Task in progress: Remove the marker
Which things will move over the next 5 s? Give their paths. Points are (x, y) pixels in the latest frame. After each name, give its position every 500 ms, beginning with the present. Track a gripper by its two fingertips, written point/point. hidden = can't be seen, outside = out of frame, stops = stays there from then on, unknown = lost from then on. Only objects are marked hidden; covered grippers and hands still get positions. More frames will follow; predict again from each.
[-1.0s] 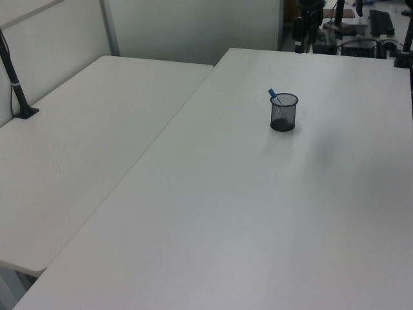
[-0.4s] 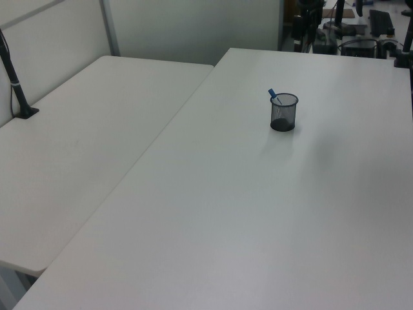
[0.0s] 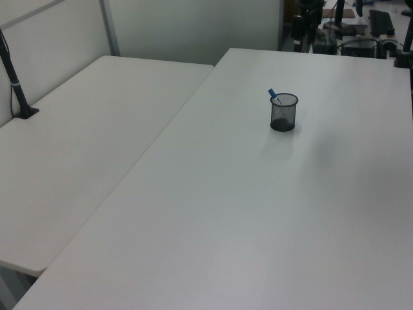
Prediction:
blue and white marker: (279, 107) (279, 107) (279, 107) (279, 107) (279, 107) (279, 107) (279, 107) (280, 108) (279, 105) (275, 95) (271, 79)
gripper: (310, 42)/(298, 52) (304, 43)/(292, 52) (275, 63)/(261, 73) (265, 75)/(253, 85) (269, 82)/(259, 92) (277, 87)/(270, 96) (276, 91)/(271, 97) (272, 92)/(269, 96) (271, 92)/(270, 94) (270, 85)/(268, 88) (262, 52)/(260, 54)

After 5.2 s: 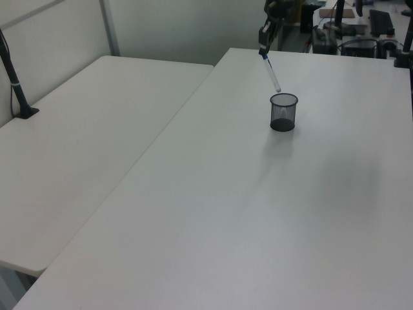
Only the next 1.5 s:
blue and white marker: (271, 72) (280, 116) (285, 150) (286, 153)
gripper: (264, 53)/(262, 55) (268, 94)/(266, 97) (269, 138)/(268, 140) (271, 135)/(266, 143)

